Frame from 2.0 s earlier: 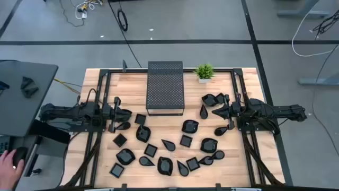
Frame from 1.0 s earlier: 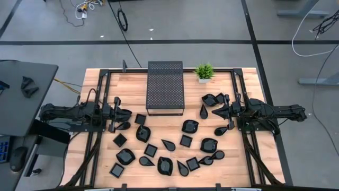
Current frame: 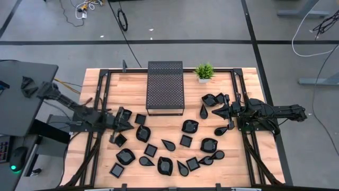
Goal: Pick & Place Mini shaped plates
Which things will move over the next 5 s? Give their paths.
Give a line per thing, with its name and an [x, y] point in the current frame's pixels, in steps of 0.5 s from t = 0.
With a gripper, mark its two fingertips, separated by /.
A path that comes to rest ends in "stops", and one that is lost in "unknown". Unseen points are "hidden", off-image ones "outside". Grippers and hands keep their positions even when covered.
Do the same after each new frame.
black leaf-shaped plate: [143, 134] [143, 134] [143, 134] [143, 134] [147, 126] [153, 117] [158, 108] [155, 78] [155, 72] stops
robot's left gripper: [134, 129]/[134, 129] [143, 140]/[143, 143] [132, 131]/[137, 135] [136, 131]/[139, 133] [138, 132]/[139, 132] [146, 136]/[146, 136] [154, 100]/[154, 100] [152, 70]/[153, 70] [151, 70]/[151, 70] [149, 69]/[151, 69] [150, 65]/[152, 66]

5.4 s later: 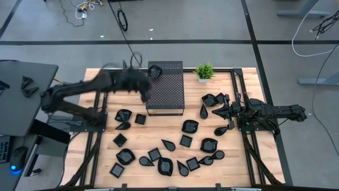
black square plate: [186, 141] [186, 141] [186, 141] [186, 141] [186, 141] [186, 141] [185, 141] [178, 134] [164, 112] [159, 93] [162, 94]
robot's left gripper: [151, 86]/[153, 89] [152, 124]/[152, 127] [149, 121]/[149, 125] [148, 119]/[149, 122] stops
robot's right gripper: [212, 112]/[212, 112] [212, 111]/[212, 111] [225, 109]/[225, 109] [201, 124]/[201, 124] [193, 147]/[192, 145] [192, 145]/[189, 143] [191, 145]/[190, 144] [183, 143]/[183, 143] [163, 108]/[163, 108] [159, 96]/[159, 96] [163, 98]/[163, 98]

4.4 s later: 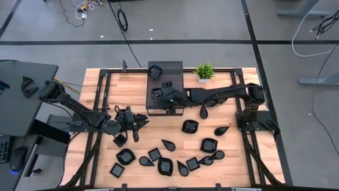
black teardrop plate: [203, 112] [203, 112] [203, 112] [203, 112] [203, 112] [203, 112] [203, 112] [203, 112] [197, 107] [184, 90] [175, 79]
robot's right gripper: [159, 96]/[159, 96] [163, 98]/[163, 98] [163, 100]/[162, 98] [177, 107]/[178, 102] [206, 111]/[207, 108] [206, 113]/[210, 110] [206, 113]/[208, 111] [207, 113]/[207, 112] [200, 110]/[200, 110] [182, 89]/[182, 89] [178, 77]/[178, 77]

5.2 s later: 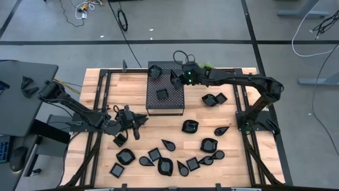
black leaf-shaped plate: [210, 100] [210, 100] [210, 100] [210, 100] [210, 100] [210, 100] [210, 100] [210, 100] [209, 101] [208, 101] [201, 97]
robot's right gripper: [178, 78]/[178, 78] [179, 77]/[179, 77] [178, 77]/[180, 76] [177, 76]/[180, 75] [192, 102]/[194, 98] [209, 116]/[212, 113] [211, 101]/[214, 98] [210, 95]/[213, 92] [210, 97]/[212, 95] [211, 97]/[211, 97] [206, 92]/[206, 92]

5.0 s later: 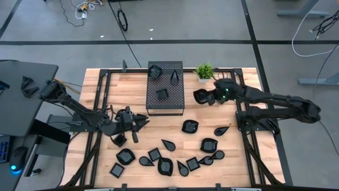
black leaf-shaped plate: [201, 97] [191, 98] [179, 100] [173, 101] [170, 100] [162, 94] [153, 82] [155, 74] [155, 71] [154, 72] [154, 74]
robot's left gripper: [149, 118]/[150, 121] [162, 109]/[163, 112] [171, 103]/[175, 111] [164, 98]/[167, 102] [165, 99]/[165, 99] [152, 91]/[152, 91] [146, 78]/[146, 78] [152, 68]/[152, 68] [148, 67]/[148, 67] stops
robot's right gripper: [206, 92]/[206, 92] [199, 91]/[199, 91] [183, 98]/[183, 98] [181, 98]/[181, 98] [179, 102]/[180, 101] [181, 116]/[185, 111] [179, 117]/[182, 112] stops

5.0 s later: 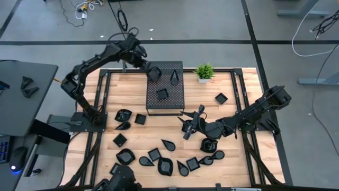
robot's left gripper: [147, 67]/[149, 68] [147, 71]/[148, 73] [146, 102]/[147, 104] [142, 118]/[143, 120] [147, 122]/[148, 125] [150, 137]/[151, 139] [142, 146]/[142, 148] [149, 146]/[151, 149] [150, 147]/[152, 151] stops
robot's right gripper: [178, 117]/[180, 112] [178, 118]/[181, 113] [182, 130]/[184, 125] [189, 138]/[190, 135] [194, 130]/[195, 128] [196, 128]/[198, 126] [192, 131]/[193, 131] [198, 134]/[198, 134] stops

